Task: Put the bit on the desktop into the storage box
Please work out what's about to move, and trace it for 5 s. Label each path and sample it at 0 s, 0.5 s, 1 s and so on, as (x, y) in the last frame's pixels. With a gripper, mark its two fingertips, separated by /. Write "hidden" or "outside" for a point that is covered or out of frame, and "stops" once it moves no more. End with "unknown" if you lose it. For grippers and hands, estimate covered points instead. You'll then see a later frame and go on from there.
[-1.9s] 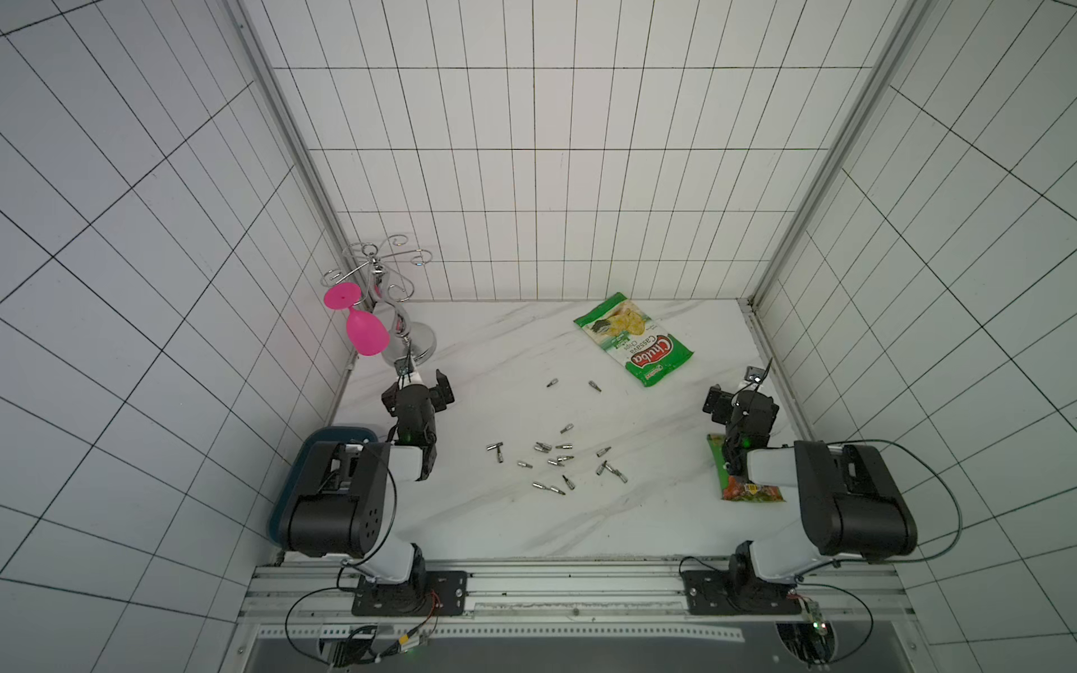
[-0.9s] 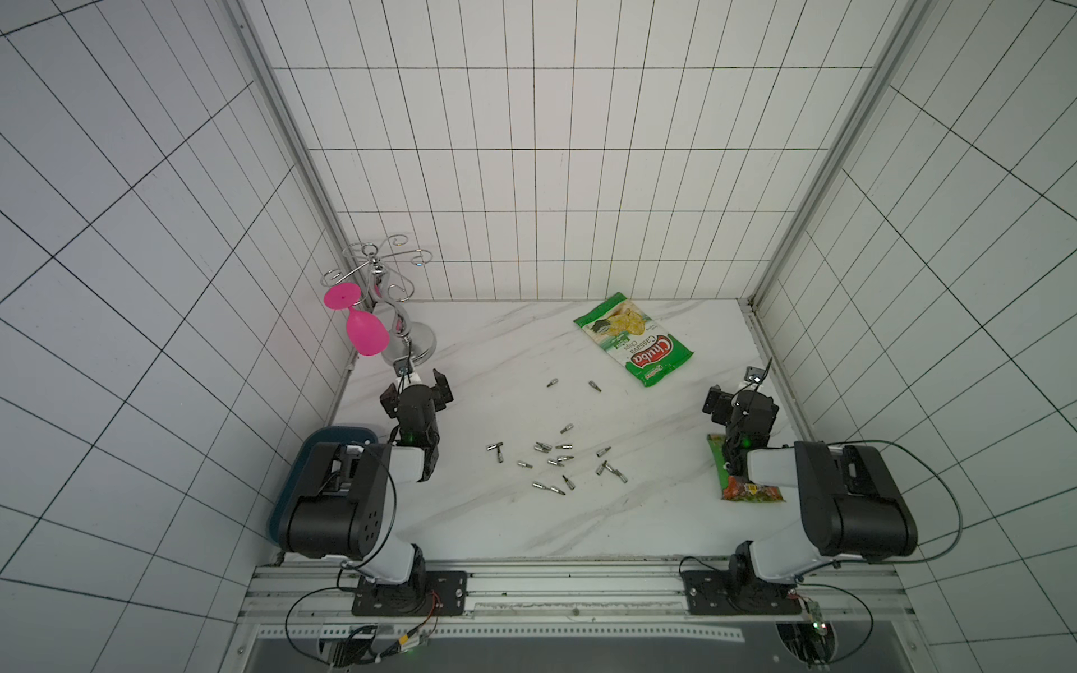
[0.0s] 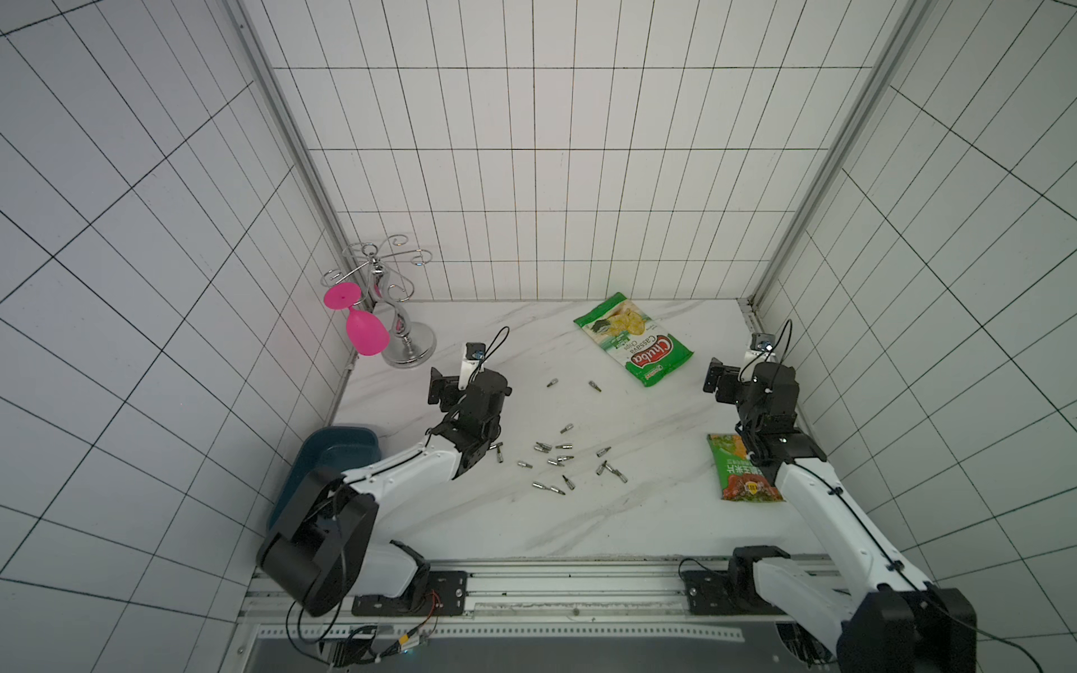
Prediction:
dark teal storage box: (323, 485) (323, 485) (323, 485) (323, 485) (343, 480) (362, 474) (382, 469) (423, 432) (445, 414) (463, 401) (477, 389)
robot's left gripper: (432, 370)/(473, 368) (375, 417)/(421, 394) (368, 465)/(407, 433) (357, 480)/(390, 445) (372, 478)/(404, 446) (378, 467)/(409, 436) (409, 428)/(439, 404) (456, 395)/(485, 379) (492, 371)/(520, 360) (514, 371)/(542, 362) (510, 359)/(540, 353)
robot's right gripper: (714, 361)/(762, 367) (694, 364)/(741, 368) (684, 359)/(730, 361) (680, 359)/(726, 360) (681, 358)/(728, 359) (679, 360)/(725, 360) (682, 361)/(729, 361) (685, 364)/(732, 363) (684, 368)/(731, 367) (681, 373)/(728, 371) (671, 375)/(715, 373)

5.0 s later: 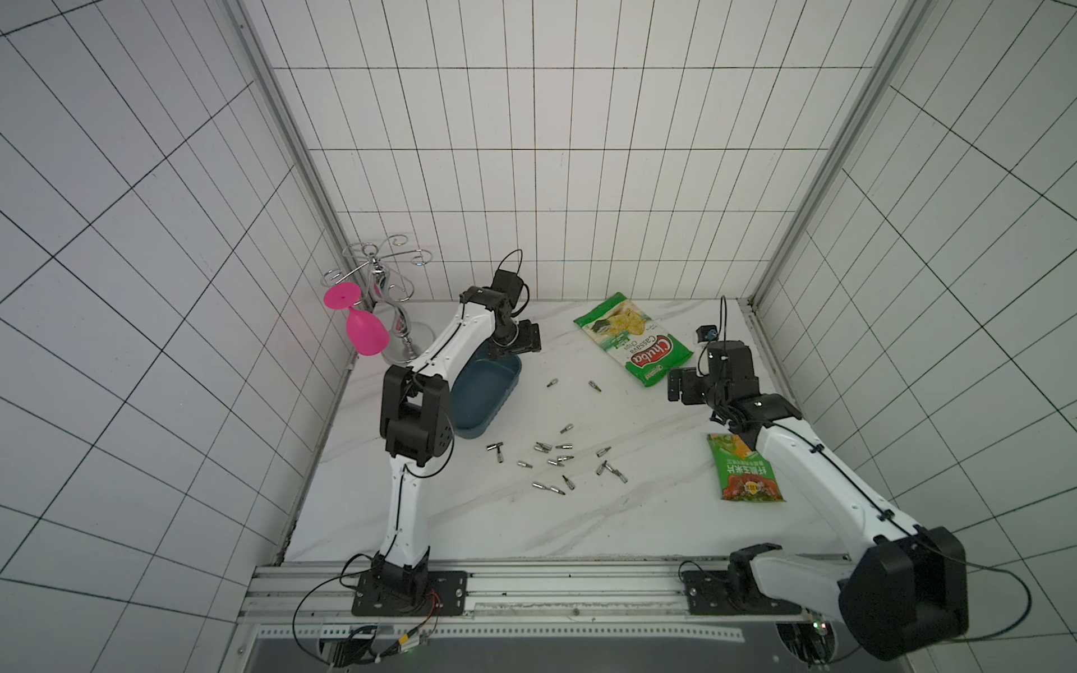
dark teal storage box: (476, 389) (473, 389) (473, 389) (473, 389) (473, 389) (473, 389) (474, 389) (477, 387) (486, 383) (500, 378) (506, 380)
robot's left gripper: (509, 356)/(539, 349) (473, 375)/(508, 368) (429, 424)/(468, 404) (420, 440)/(457, 417) (421, 441)/(456, 417) (423, 441)/(457, 417) (425, 437)/(459, 415) (433, 429)/(468, 412) (446, 426)/(482, 415) (462, 422)/(497, 414) (471, 426)/(507, 418)
robot's right gripper: (669, 375)/(713, 373) (622, 371)/(656, 366) (598, 377)/(622, 369) (592, 381)/(612, 373) (593, 383)/(607, 377) (591, 386)/(601, 382) (591, 387)/(595, 385) (591, 387)/(595, 386) (592, 388)/(595, 387) (593, 387)/(596, 386) (591, 362)/(594, 361)

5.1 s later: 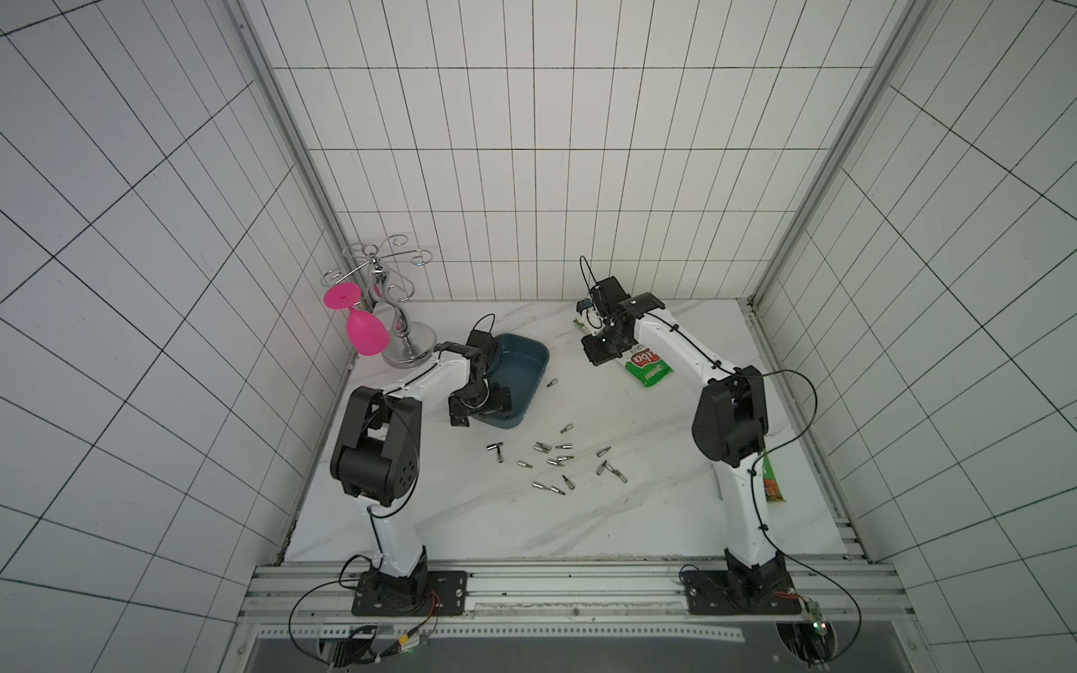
dark teal storage box: (507, 380) (507, 380) (507, 380) (507, 380) (509, 381) (520, 383) (530, 380) (539, 371) (547, 371) (553, 377) (555, 379)
silver metal bit: (552, 382) (552, 382) (552, 382) (552, 382) (552, 382) hidden (570, 390) (578, 395) (581, 399) stops
robot's left gripper: (469, 423)/(506, 415) (444, 405)/(484, 391) (446, 440)/(487, 424) (450, 457)/(491, 441) (452, 456)/(492, 441) (455, 452)/(494, 438) (458, 439)/(495, 426) (465, 416)/(500, 402) (468, 414)/(503, 401) (470, 406)/(505, 393) (462, 412)/(497, 397)
robot's right gripper: (590, 359)/(594, 357) (560, 341)/(564, 339) (518, 372)/(522, 370) (508, 383)/(511, 381) (522, 383)/(526, 381) (536, 384)/(539, 382) (542, 390)/(545, 388) (542, 398)/(546, 396) (535, 403)/(538, 401) (524, 405)/(528, 403) (547, 384)/(551, 383)

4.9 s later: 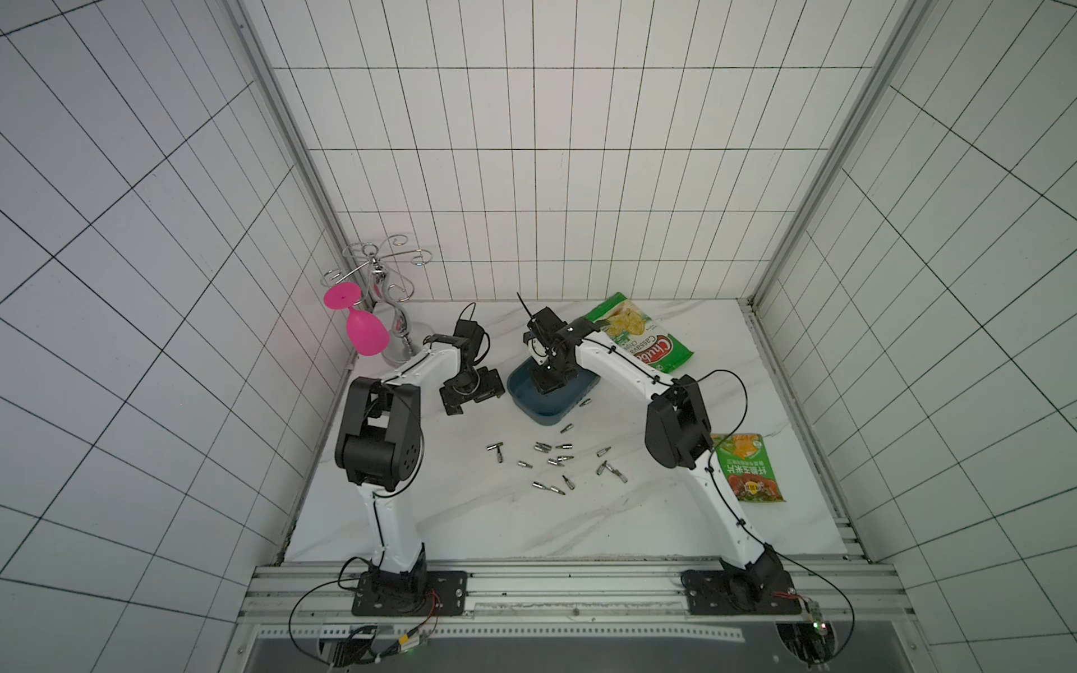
robot's left gripper: (464, 411)/(498, 397) (469, 424)/(505, 411) (466, 440)/(503, 428) (463, 447)/(499, 435) (459, 459)/(496, 447) (470, 459)/(501, 440) (479, 459)/(503, 439) (486, 451)/(506, 431) (492, 444)/(512, 425) stops
robot's right gripper: (541, 388)/(545, 387) (557, 388)/(561, 387) (555, 389)/(565, 384) (555, 381)/(573, 372) (563, 365)/(584, 357) (577, 374)/(599, 366) (592, 370)/(614, 363) (599, 369)/(621, 363) stops

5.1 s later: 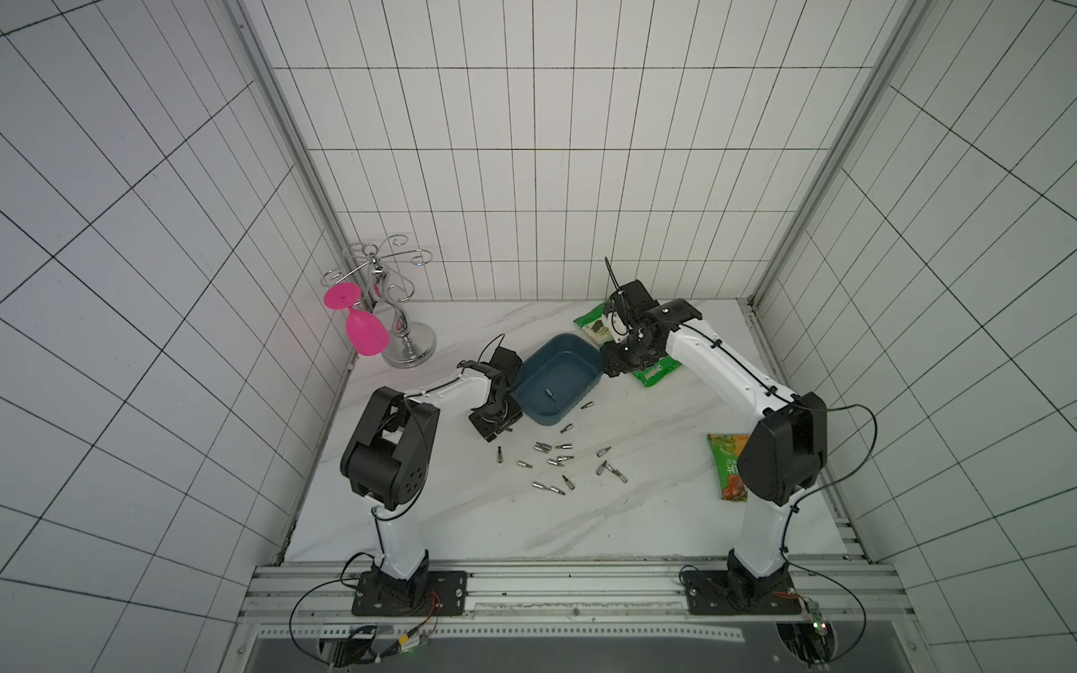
silver metal bit: (505, 431) (505, 429) (503, 432) (503, 433) (506, 424) (516, 392) (535, 377) (539, 389) hidden hidden hidden
robot's left gripper: (494, 436)/(510, 423) (496, 433)/(506, 426) (498, 431)/(503, 428) (500, 430)/(504, 427) (497, 435)/(501, 433) (503, 378)/(508, 376) (533, 373)/(537, 371) (537, 388)/(541, 387) (540, 395)/(543, 394) stops
robot's right gripper: (606, 369)/(627, 363) (610, 370)/(631, 365) (613, 379)/(633, 374) (616, 401)/(637, 396) (613, 426)/(635, 421) (614, 452)/(635, 446) (608, 459)/(628, 453) (610, 467)/(628, 460) (610, 470)/(625, 464) (614, 481)/(627, 475) (616, 482)/(624, 478)

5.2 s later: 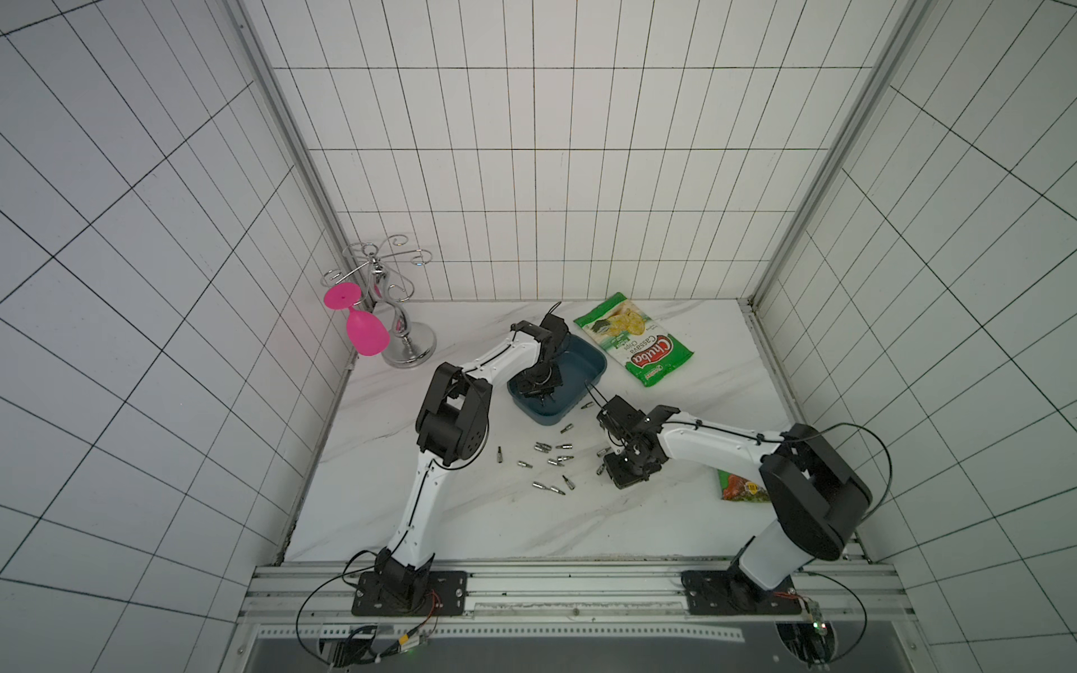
silver metal bit: (500, 454) (500, 454) (500, 454) (500, 454) (500, 454) (500, 454) (500, 454) (499, 455) (498, 448) (508, 409) (530, 376)
robot's left gripper: (541, 396)/(545, 395) (541, 388)/(550, 386) (511, 373)/(522, 370) (490, 429)/(502, 426) (485, 449)/(500, 445) (490, 459)/(505, 455) (492, 460)/(504, 457) (497, 460)/(501, 459) (496, 456)/(499, 455) (505, 405)/(508, 404) (530, 374)/(533, 373)
robot's right gripper: (618, 482)/(623, 480) (619, 483)/(623, 481) (613, 436)/(617, 435) (585, 361)/(589, 359) (571, 369)/(574, 367) (569, 371)/(572, 370) (568, 379)/(571, 377) (567, 379)/(572, 376) (563, 378)/(574, 372) (579, 345)/(594, 339) (613, 378)/(631, 372)

